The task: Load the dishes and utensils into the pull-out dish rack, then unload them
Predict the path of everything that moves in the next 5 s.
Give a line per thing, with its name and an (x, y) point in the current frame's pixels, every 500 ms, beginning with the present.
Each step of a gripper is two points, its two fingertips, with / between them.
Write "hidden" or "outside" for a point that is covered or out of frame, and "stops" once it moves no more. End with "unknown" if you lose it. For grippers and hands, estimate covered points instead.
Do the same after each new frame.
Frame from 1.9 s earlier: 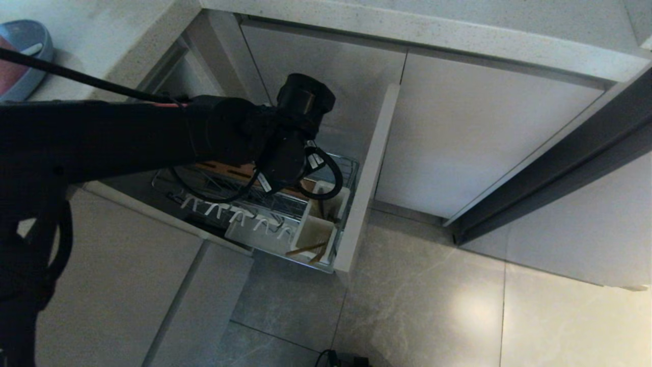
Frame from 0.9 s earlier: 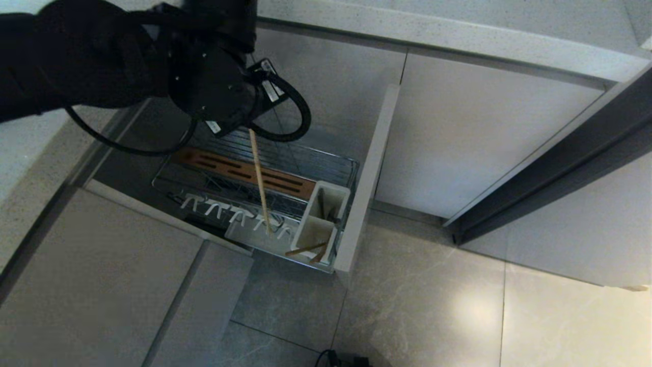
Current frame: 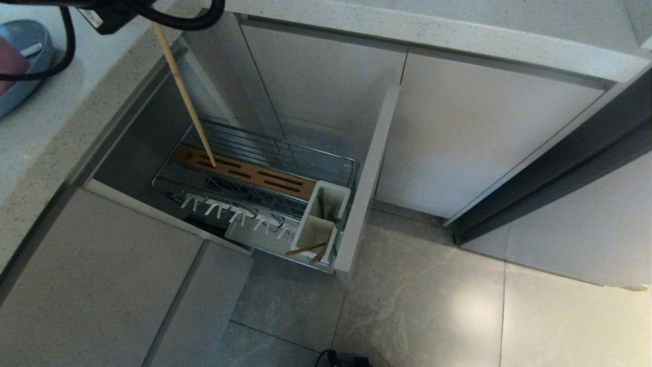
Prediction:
wooden chopstick: (182, 87) (99, 47) (49, 22) hidden hidden hidden hidden hidden hidden hidden hidden

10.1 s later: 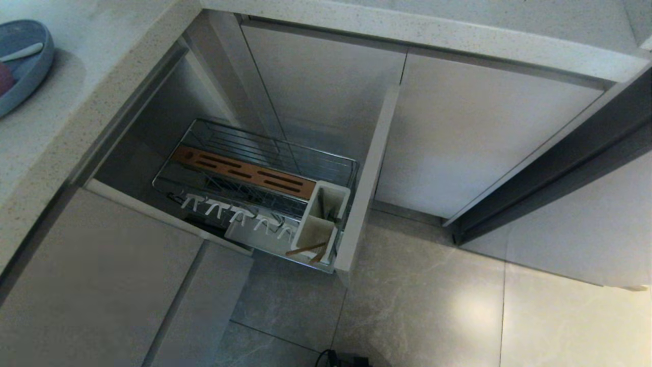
robot's left gripper: outside outside (61, 123)/(62, 123) (181, 94)/(182, 93) (258, 95)/(259, 94) (317, 101)/(318, 100) (383, 133)/(384, 133) (405, 161)/(406, 161) (414, 190)/(415, 190) (399, 208)/(400, 209) (390, 199)/(390, 200)

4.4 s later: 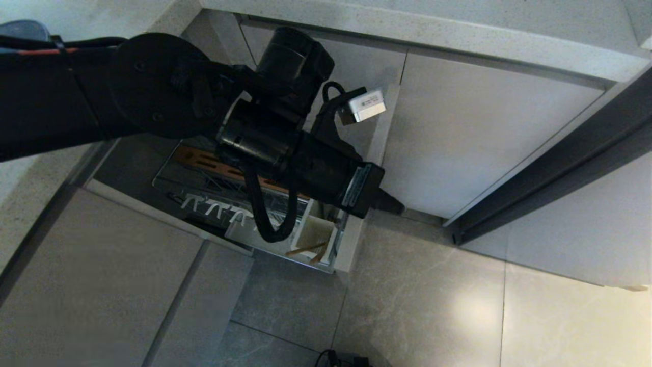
pull-out dish rack drawer: (285, 194) (283, 193) (281, 192) (275, 191) (260, 186) (247, 182) (241, 180) (236, 178) (231, 176) (220, 173) (209, 168)
robot's left gripper: (401, 208)/(402, 209) (391, 201)/(392, 202) (379, 197)/(380, 197) (370, 194)/(371, 195) (355, 185)/(355, 186) (347, 175)/(348, 176) (311, 152)/(312, 153) (294, 148)/(295, 149) (286, 148)/(287, 149) (261, 150)/(261, 151) (240, 143)/(241, 144)

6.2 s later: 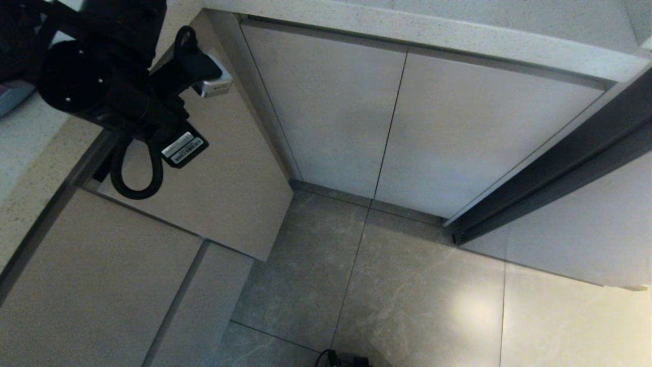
robot's left gripper: (187, 136)/(188, 137) (185, 132)/(186, 133) (159, 77)/(161, 78) outside outside outside outside outside outside stops

